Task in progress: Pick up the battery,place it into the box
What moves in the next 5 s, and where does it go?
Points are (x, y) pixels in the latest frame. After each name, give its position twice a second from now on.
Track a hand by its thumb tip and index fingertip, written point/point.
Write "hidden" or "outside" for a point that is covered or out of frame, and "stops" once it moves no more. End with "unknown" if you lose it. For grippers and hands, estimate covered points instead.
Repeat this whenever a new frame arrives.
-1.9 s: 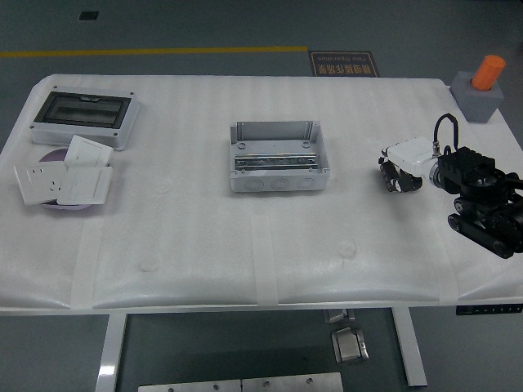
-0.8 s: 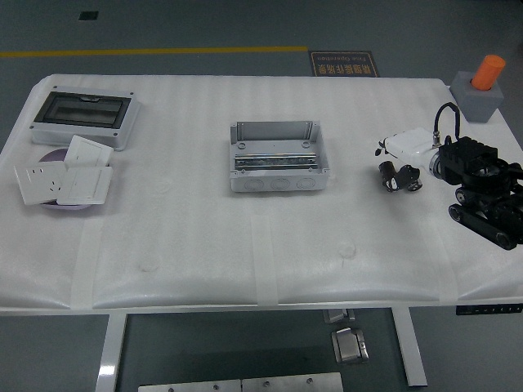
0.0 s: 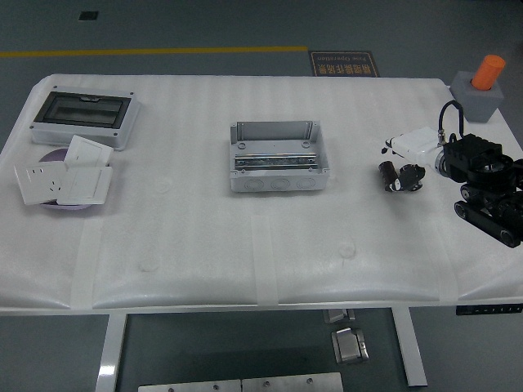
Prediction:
white and black robot hand: (386, 189)/(382, 152) (390, 194)/(387, 157) (387, 194)/(384, 156) (385, 190)/(383, 159) (385, 186)/(383, 162) (384, 182)/(383, 162) (380, 176)/(379, 157) (380, 188)/(376, 151) (384, 197)/(380, 154) (386, 199)/(382, 156) (389, 195)/(382, 155)

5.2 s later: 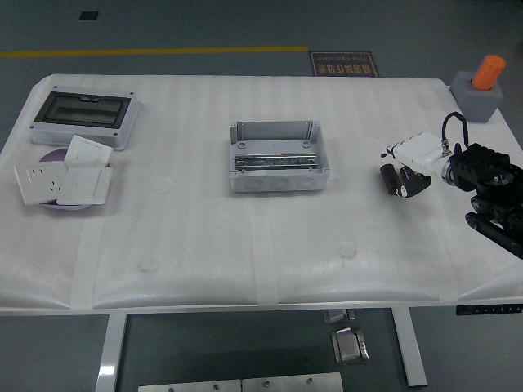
white and black robot hand: (391, 194)/(382, 155) (385, 189)/(378, 163) (384, 188)/(376, 163) (384, 186)/(376, 166) (385, 187)/(376, 163) (385, 188)/(382, 163) (383, 196)/(383, 160) (381, 198)/(381, 156) (380, 196)/(381, 153) (381, 195)/(383, 155) (383, 190)/(385, 160)
human hand on the right: outside outside outside outside outside outside (2, 3)/(10, 9) (80, 4)/(89, 11) (211, 5)/(220, 16) (279, 58)/(288, 64) (332, 75)/(342, 79)

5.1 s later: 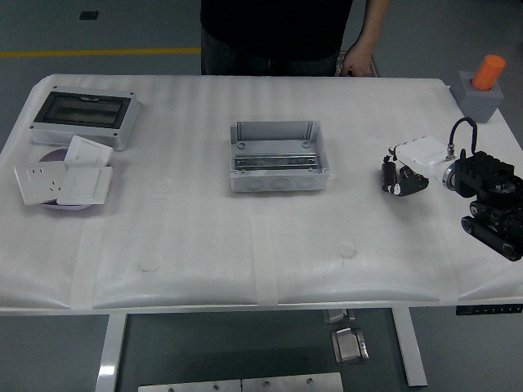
white and black robot hand: (383, 189)/(386, 161) (382, 189)/(383, 163) (382, 189)/(384, 165) (383, 184)/(385, 161) (391, 177)/(388, 154) (399, 169)/(399, 144) (398, 175)/(402, 144) (395, 177)/(403, 145) (388, 181)/(401, 147) (381, 185)/(396, 150) (379, 186)/(394, 152)
human hand on the left: outside outside outside outside outside outside (212, 0)/(207, 2) (212, 24)/(211, 29) (198, 52)/(200, 58) (177, 55)/(176, 61) (175, 55)/(173, 61)
human hand on the right: (342, 76)/(353, 80) (335, 74)/(345, 78) (334, 73)/(342, 77) (354, 74)/(356, 84) (385, 122)/(400, 123) (383, 168)/(378, 184) (345, 95)/(345, 100) (326, 52)/(331, 55) (331, 61)/(336, 62) (331, 67)/(336, 68) (329, 67)/(335, 69)

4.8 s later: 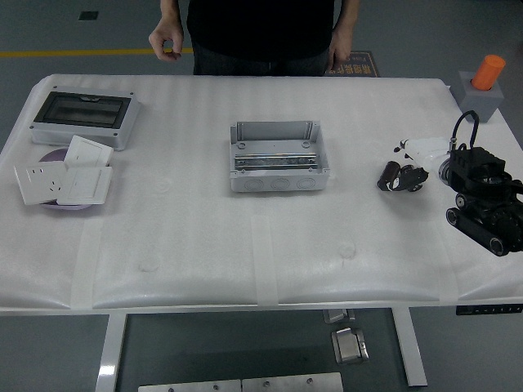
dark cylindrical battery: (389, 176) (389, 176) (388, 176) (388, 176) (388, 176) (387, 177) (385, 178) (383, 174) (367, 159) (316, 137) (301, 141)
white and black robot hand: (380, 185)/(395, 150) (380, 189)/(392, 156) (381, 190)/(390, 160) (379, 189)/(387, 159) (379, 189)/(387, 160) (376, 192)/(385, 162) (375, 193)/(383, 163) (373, 189)/(379, 158) (357, 176)/(363, 143) (307, 155)/(312, 120) (292, 156)/(298, 120)
human hand on the left: (177, 55)/(174, 60) (174, 56)/(172, 61) (173, 56)/(171, 61) (174, 56)/(171, 61) (175, 57)/(173, 62) (175, 56)/(172, 62) (170, 56)/(168, 62) (173, 57)/(169, 63) (173, 53)/(170, 58) (170, 34)/(169, 39) (99, 12)/(101, 18)
human hand on the right: (330, 68)/(336, 69) (328, 67)/(334, 69) (327, 68)/(333, 70) (328, 70)/(334, 71) (329, 71)/(334, 73) (329, 73)/(335, 75) (329, 74)/(336, 77) (330, 75)/(337, 77) (329, 75)/(336, 77) (322, 73)/(330, 77) (230, 66)/(239, 71)

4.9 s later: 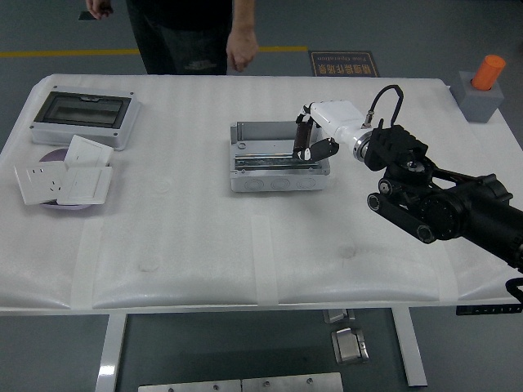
dark cylindrical battery: (303, 137) (293, 154) (288, 164) stops
white and black robot hand: (293, 155)/(298, 121) (289, 160)/(295, 119) (311, 164)/(318, 116) (381, 181)/(387, 133) (405, 200)/(409, 160) (405, 197)/(408, 158) (405, 193)/(407, 156) (408, 189)/(406, 159) (410, 187)/(405, 165) (410, 184)/(404, 162) (414, 182)/(407, 160)

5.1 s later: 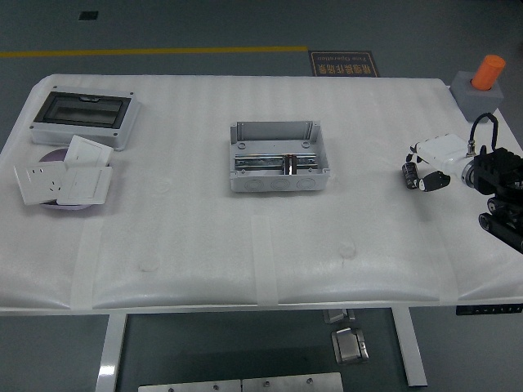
white and black robot hand: (415, 182)/(408, 160) (405, 194)/(400, 148) (405, 196)/(401, 150) (405, 193)/(402, 148) (410, 185)/(404, 160) (409, 185)/(404, 163) (413, 167)/(409, 153) (414, 171)/(411, 155) (408, 198)/(406, 157) (408, 198)/(404, 151) (407, 198)/(403, 149)

